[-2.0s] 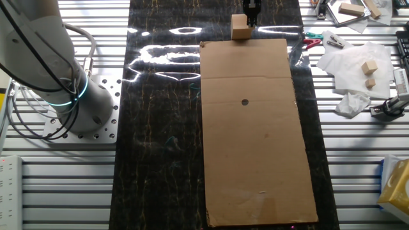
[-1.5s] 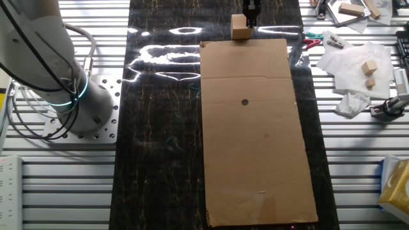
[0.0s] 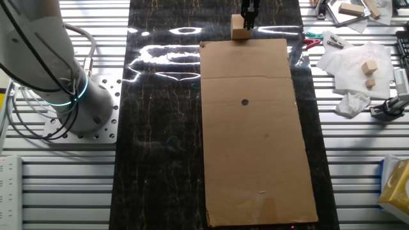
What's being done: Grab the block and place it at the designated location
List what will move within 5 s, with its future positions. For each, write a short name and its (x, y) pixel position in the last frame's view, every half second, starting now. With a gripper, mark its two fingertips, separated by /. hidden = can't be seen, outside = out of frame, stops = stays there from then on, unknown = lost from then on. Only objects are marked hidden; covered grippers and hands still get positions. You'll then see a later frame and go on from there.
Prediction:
wooden block: (241, 27) (241, 27) (241, 27) (241, 27) (241, 27) (241, 27) (242, 26) (243, 24) (248, 19) (247, 24) (246, 29)
gripper: (247, 15)/(247, 33) (247, 15)/(247, 34) (248, 15)/(247, 34) (247, 16)/(247, 35) (247, 17)/(246, 35) (247, 20)/(246, 33) (247, 19)/(247, 33) (250, 13)/(250, 27) (254, 11)/(254, 26) (252, 14)/(252, 30) (253, 19)/(253, 35)

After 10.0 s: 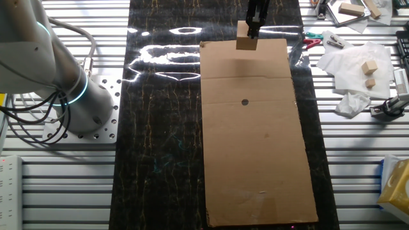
wooden block: (247, 35) (247, 35) (247, 35) (245, 42) (246, 49) (248, 60) (248, 73) (248, 80) (247, 83) (247, 84) (247, 88)
gripper: (254, 26)/(251, 41) (254, 26)/(251, 41) (254, 26)/(251, 41) (251, 33)/(249, 47) (253, 39)/(251, 54) (254, 50)/(253, 66) (254, 63)/(254, 80) (253, 71)/(253, 88) (254, 71)/(254, 89) (253, 75)/(254, 92) (252, 80)/(253, 97)

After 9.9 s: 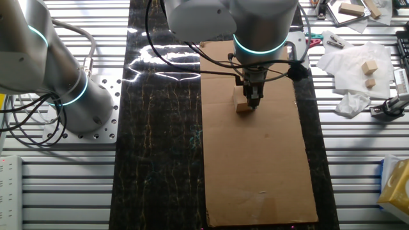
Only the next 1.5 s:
gripper: (250, 86)/(252, 104) (250, 85)/(252, 104) (251, 77)/(255, 101) (256, 67)/(259, 85)

